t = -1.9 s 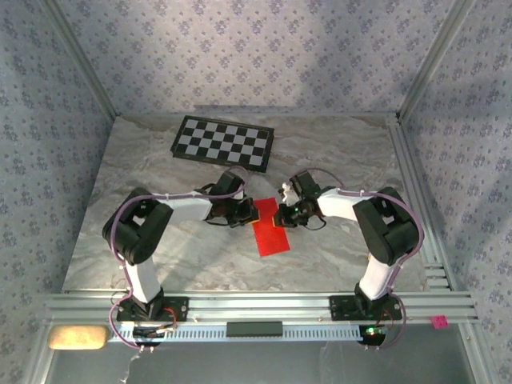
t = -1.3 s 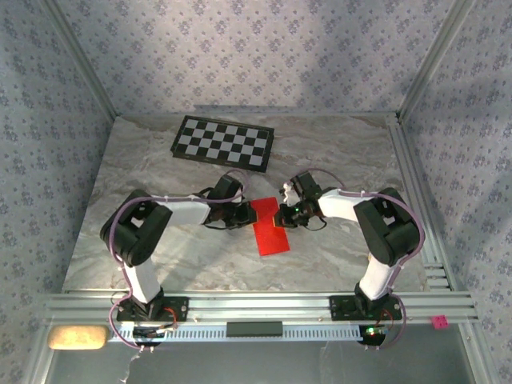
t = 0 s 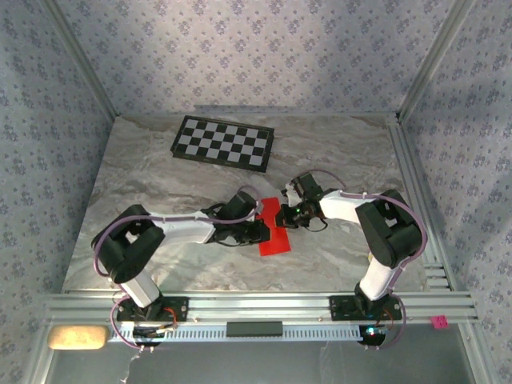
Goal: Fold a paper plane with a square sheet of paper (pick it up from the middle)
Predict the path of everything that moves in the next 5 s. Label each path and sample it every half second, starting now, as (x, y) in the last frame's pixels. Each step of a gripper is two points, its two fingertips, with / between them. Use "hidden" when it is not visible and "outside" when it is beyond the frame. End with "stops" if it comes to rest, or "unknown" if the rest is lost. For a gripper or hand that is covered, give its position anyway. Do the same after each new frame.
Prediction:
robot's left gripper: (267, 238)/(270, 238) (269, 253)/(272, 252) (258, 265)/(262, 265) (263, 214)/(266, 213) (262, 211)/(265, 210) (262, 208)/(266, 207) (262, 209)/(266, 207) (262, 209)/(266, 207) (266, 207)/(269, 206) (267, 204)/(271, 203) (263, 198)/(272, 198)
robot's right gripper: (278, 225)/(278, 225) (280, 226)/(280, 226) (280, 226)/(280, 226) (306, 204)/(310, 205) (297, 234)/(302, 236) (289, 244)/(296, 247) (288, 245)/(296, 248) (283, 235)/(289, 239) (280, 229)/(285, 233) (282, 227)/(283, 228) (283, 225)/(283, 225)

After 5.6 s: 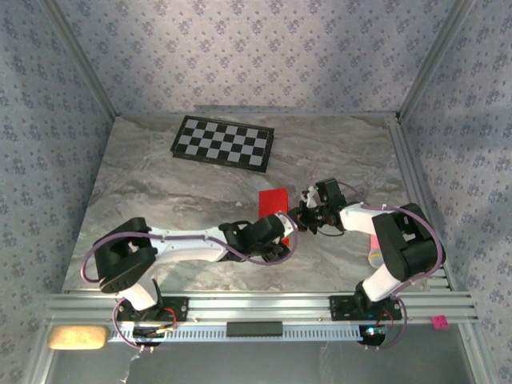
robot's left gripper: (276, 238)/(285, 248) (275, 233)/(285, 245) (278, 235)/(284, 243) (282, 238)/(283, 238) (280, 234)/(281, 235) (284, 230)/(285, 231) (285, 231)/(285, 231) (281, 230)/(281, 230) (271, 232)/(271, 232) (268, 230)/(269, 230) (268, 229)/(268, 229)
robot's right gripper: (283, 222)/(283, 222) (283, 223)/(283, 223) (283, 222)/(283, 223) (283, 222)/(284, 222) (294, 212)/(300, 219) (305, 219)/(309, 222) (292, 231)/(293, 231) (292, 235)/(293, 235) stops

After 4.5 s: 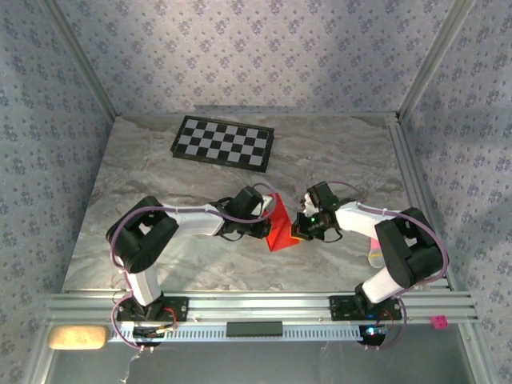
robot's right gripper: (292, 235)/(292, 236) (292, 236)/(292, 236) (291, 235)/(292, 236) (291, 236)/(292, 236) (291, 235)/(291, 236) (290, 234)/(292, 234) (283, 224)/(283, 224) (275, 227)/(275, 227) (275, 228)/(275, 228) (279, 226)/(279, 226) (281, 224)/(281, 224)

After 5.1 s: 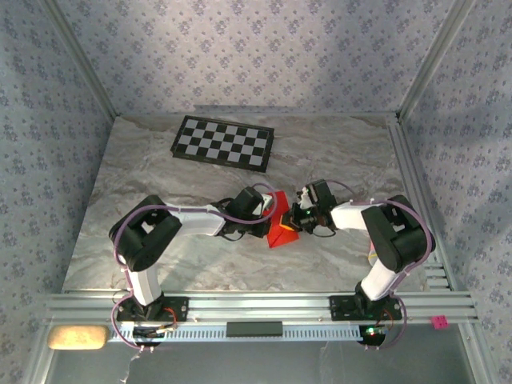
robot's left gripper: (268, 228)/(268, 228) (268, 228)/(268, 228) (269, 228)/(270, 228) (269, 228)/(270, 228) (269, 228)/(270, 228) (269, 228)/(270, 228) (262, 225)/(268, 227) (274, 223)/(274, 223) (285, 233)/(286, 233) (285, 235)/(285, 235) (281, 240)/(282, 240)
robot's right gripper: (281, 223)/(281, 223) (283, 218)/(283, 218) (287, 218)/(287, 218) (292, 214)/(292, 214) (293, 207)/(294, 207) (283, 220)/(283, 221) stops

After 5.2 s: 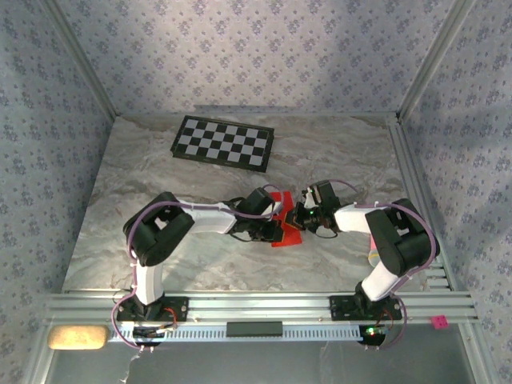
robot's left gripper: (281, 240)/(282, 240) (278, 244)/(278, 244) (273, 250)/(274, 250) (283, 230)/(284, 230) (279, 236)/(279, 236) (279, 237)/(280, 237) (279, 237)/(280, 237) (279, 237)/(280, 237) (279, 236)/(280, 236) (286, 235)/(287, 235) (277, 242)/(278, 242)
robot's right gripper: (286, 221)/(286, 221) (286, 221)/(286, 221) (285, 222)/(286, 222) (285, 222)/(286, 222) (287, 222)/(287, 222) (284, 227)/(284, 227) (299, 217)/(299, 217) (291, 223)/(291, 223) stops

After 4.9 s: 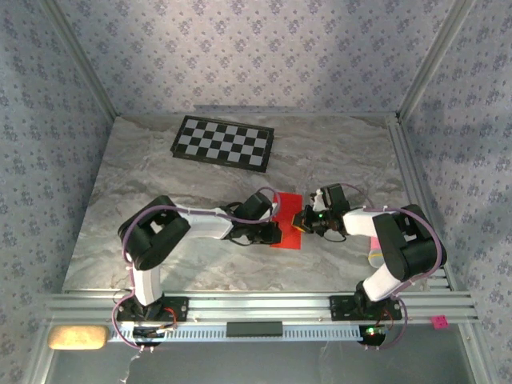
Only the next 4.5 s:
robot's left gripper: (279, 241)/(280, 241) (270, 247)/(271, 247) (278, 231)/(280, 231) (278, 235)/(278, 235) (278, 234)/(279, 234) (278, 235)/(279, 235) (278, 235)/(280, 235) (278, 224)/(279, 224) (276, 228)/(277, 228) (276, 229)/(277, 229)
robot's right gripper: (293, 224)/(293, 224) (293, 224)/(293, 224) (293, 223)/(293, 223) (293, 223)/(293, 223) (287, 228)/(287, 228) (303, 217)/(303, 217) (303, 224)/(306, 226) (298, 235)/(302, 238) (295, 242)/(301, 246) (289, 238)/(297, 244)

